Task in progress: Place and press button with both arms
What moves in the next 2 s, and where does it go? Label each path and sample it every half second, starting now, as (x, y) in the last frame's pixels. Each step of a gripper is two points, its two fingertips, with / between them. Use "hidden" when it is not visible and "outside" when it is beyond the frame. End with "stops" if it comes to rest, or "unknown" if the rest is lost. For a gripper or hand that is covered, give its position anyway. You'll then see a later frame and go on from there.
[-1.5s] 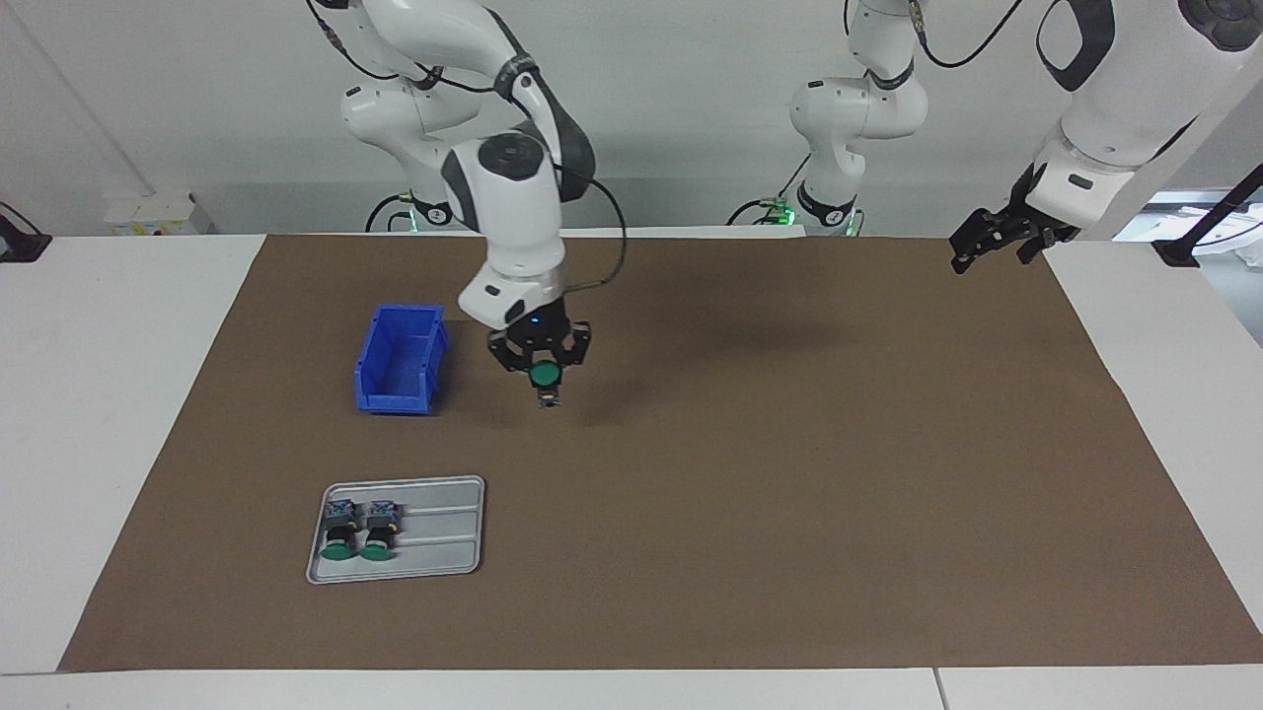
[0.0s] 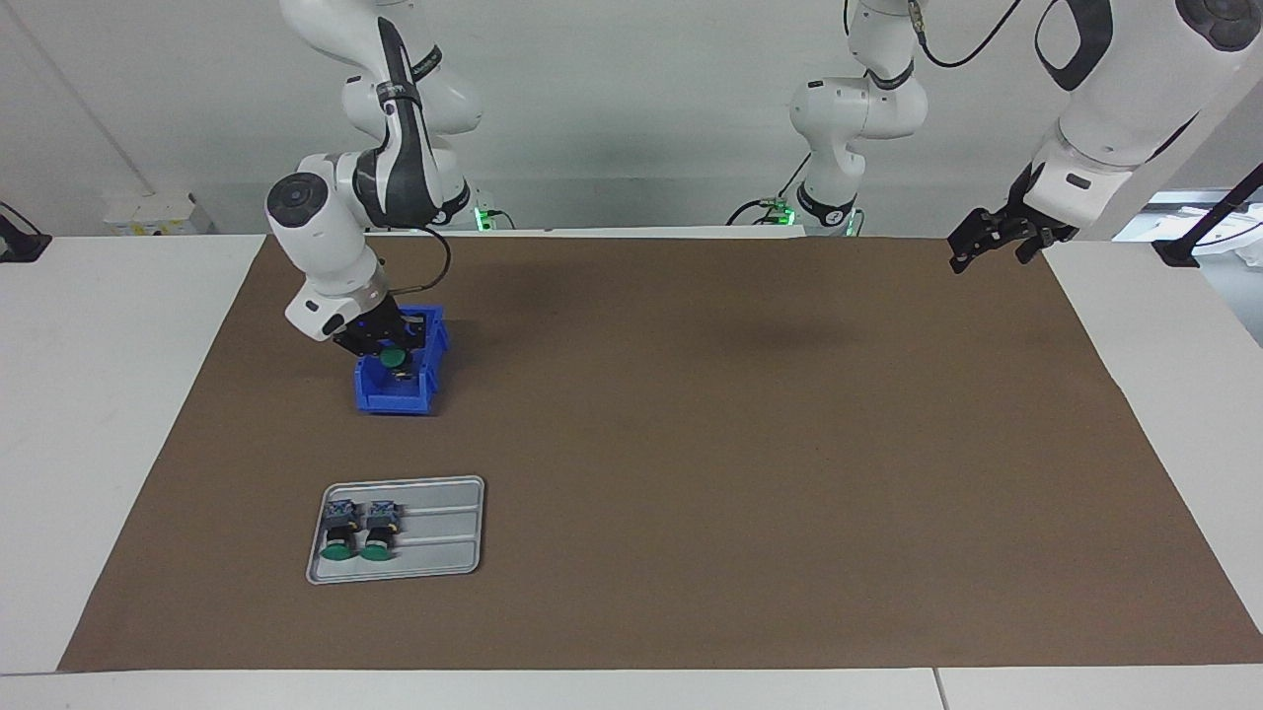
robot's right gripper: (391, 361)/(410, 359) (393, 365)/(412, 362) (386, 363)/(416, 358) (343, 327)/(403, 317) (272, 257)/(344, 250)

